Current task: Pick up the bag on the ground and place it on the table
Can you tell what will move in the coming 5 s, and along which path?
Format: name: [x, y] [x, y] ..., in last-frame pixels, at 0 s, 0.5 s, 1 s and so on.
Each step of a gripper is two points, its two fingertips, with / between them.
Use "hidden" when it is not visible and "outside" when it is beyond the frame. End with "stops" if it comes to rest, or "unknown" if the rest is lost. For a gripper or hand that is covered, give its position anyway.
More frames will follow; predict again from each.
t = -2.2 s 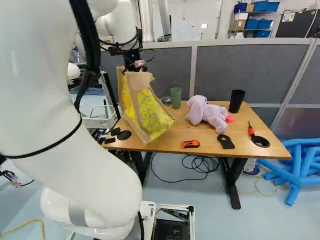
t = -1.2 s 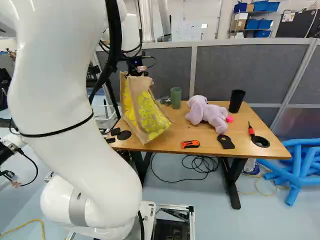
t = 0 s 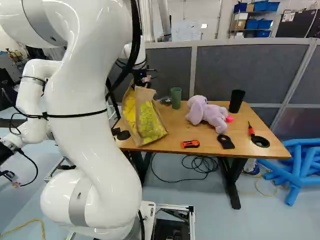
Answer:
yellow and tan tote bag: [142, 116] [141, 114] [141, 113] [141, 113] [141, 113] [141, 113] [141, 113] [142, 110] [145, 104] [149, 97] [152, 92]
black gripper with orange fingertips: [141, 98]/[144, 98] [132, 100]/[152, 98] [128, 100]/[155, 98] [126, 97]/[154, 95] [124, 94]/[152, 92] [124, 89]/[153, 87] [125, 84]/[154, 82] [125, 81]/[154, 79] stops

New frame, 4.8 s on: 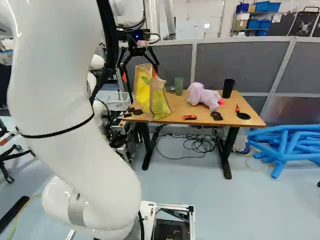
yellow and tan tote bag: [151, 94] [154, 89] [155, 87] stops
black gripper with orange fingertips: [125, 81]/[154, 79] [125, 81]/[154, 79] [125, 81]/[154, 79] [125, 81]/[154, 79] [126, 82]/[155, 80] [128, 86]/[156, 83] [131, 91]/[157, 86] [134, 97]/[159, 91] [137, 103]/[161, 96] [141, 108]/[162, 101] [142, 112]/[162, 105]

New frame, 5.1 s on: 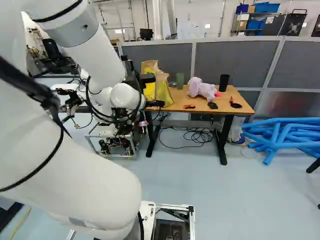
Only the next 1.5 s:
black gripper with orange fingertips: [142, 113]/[162, 106] [143, 117]/[162, 110] [143, 120]/[162, 115] [143, 122]/[162, 118]

